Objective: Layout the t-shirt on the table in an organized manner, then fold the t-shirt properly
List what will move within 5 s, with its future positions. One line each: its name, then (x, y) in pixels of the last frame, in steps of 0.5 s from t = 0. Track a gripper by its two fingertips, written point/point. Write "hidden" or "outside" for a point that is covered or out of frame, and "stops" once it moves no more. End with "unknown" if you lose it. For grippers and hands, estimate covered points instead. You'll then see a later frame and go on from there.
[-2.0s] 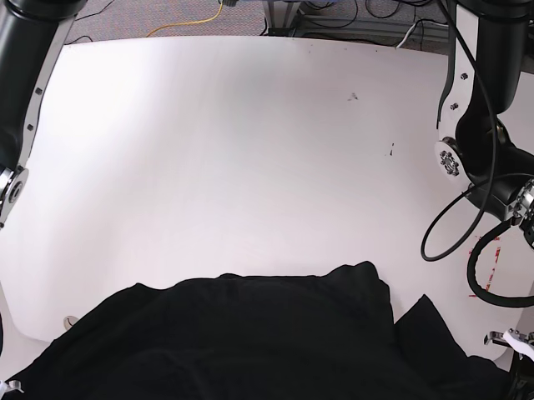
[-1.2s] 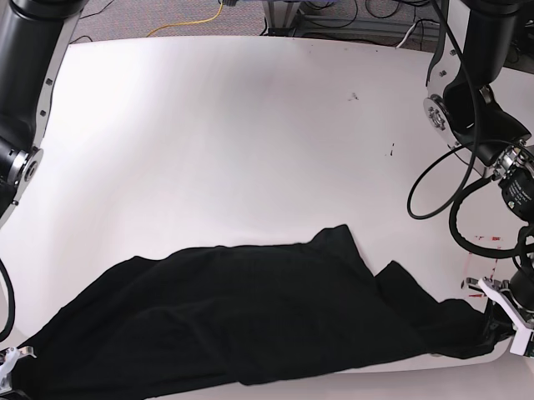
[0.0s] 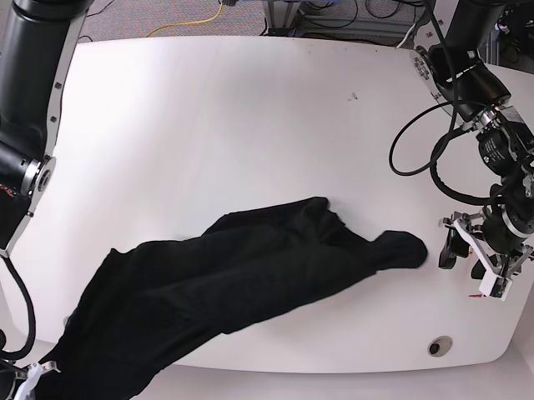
black t-shirt: (209, 287) (187, 277) (206, 273) stops
robot's left gripper: (469, 278)/(442, 269) (466, 266)/(439, 257) (400, 279)/(373, 265) (347, 274)/(322, 264) (311, 259)/(288, 252) (336, 252)/(313, 250) (328, 258)/(306, 258) (310, 256)/(288, 257) (306, 256)/(284, 256) (311, 257)/(289, 258) (324, 261)/(302, 264)

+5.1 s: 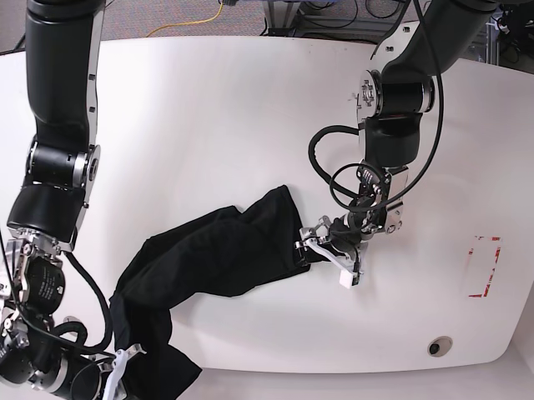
black t-shirt: (208, 272) (208, 272) (209, 272) (211, 272) (216, 272) (249, 277) (276, 293) (295, 309) (285, 320) (287, 332) (277, 327)
robot's left gripper: (324, 261)/(302, 264) (316, 258)/(311, 259) (314, 258)/(313, 258) (309, 258)/(308, 258) (338, 290)/(337, 289) (409, 338)/(408, 337) (468, 380)/(467, 379) outside outside outside outside

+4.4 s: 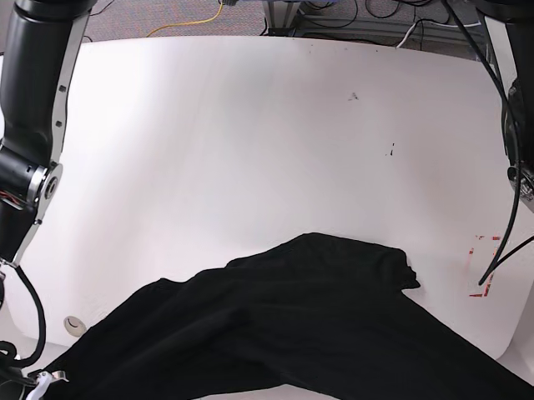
black t-shirt: (289, 333) (279, 328) (269, 323) (264, 319) (264, 316) (268, 290) (285, 242) (290, 218) (293, 202) (285, 214) (230, 267)
robot's left gripper: outside outside outside outside outside outside (531, 242)/(531, 242) (529, 203)/(528, 203) (527, 172)/(527, 172) outside (499, 267)/(499, 267)
robot's right gripper: outside outside outside outside outside (72, 396)/(71, 396) (91, 317)/(90, 318) (102, 259)/(101, 259) (107, 222)/(106, 223) (89, 256)/(88, 256) (46, 369)/(45, 369)

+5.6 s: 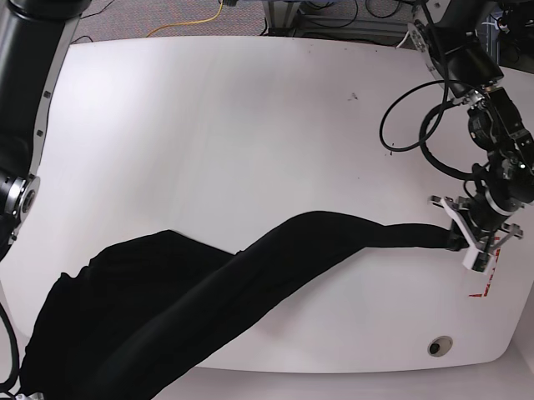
black t-shirt: (178, 298) (211, 274) (212, 271) (213, 260) (214, 247) (217, 250) (219, 248) (219, 248) (218, 248) (212, 248) (208, 238)
robot's left gripper: (450, 250)/(449, 250) (390, 215)/(390, 215) (399, 188)/(398, 188) (359, 142)/(359, 142) (335, 86)/(335, 85) (374, 138)/(366, 128) (399, 167)/(381, 143) (379, 233)/(358, 214) (321, 237)/(301, 223) (292, 228)/(273, 218) (269, 202)/(266, 200)

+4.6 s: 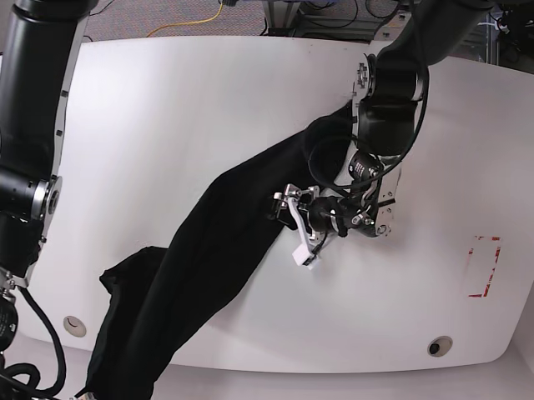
black t-shirt: (209, 248) (208, 234) (209, 226) (212, 226) (213, 226) (210, 230) stops
robot's left gripper: (283, 225)/(264, 216) (269, 191)/(266, 189) (276, 138)/(275, 136) (319, 130)/(318, 128) (326, 165)/(316, 151) (334, 214)/(320, 200) (329, 254)/(315, 248) (295, 250)/(282, 248) (314, 199)/(301, 193) (368, 188)/(339, 169) (348, 139)/(324, 121)

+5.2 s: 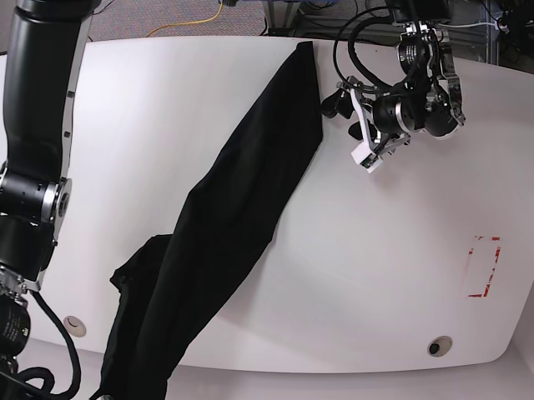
black t-shirt: (212, 230) (210, 230) (209, 230) (209, 231) (216, 248) (232, 284) (257, 317) (266, 333) (266, 338) (264, 340) (254, 342)
robot's left gripper: (346, 136)/(322, 117) (329, 128)/(308, 112) (294, 116)/(276, 96) (296, 110)/(295, 109) (338, 163)/(338, 163) (427, 284)/(426, 284) outside outside outside outside outside

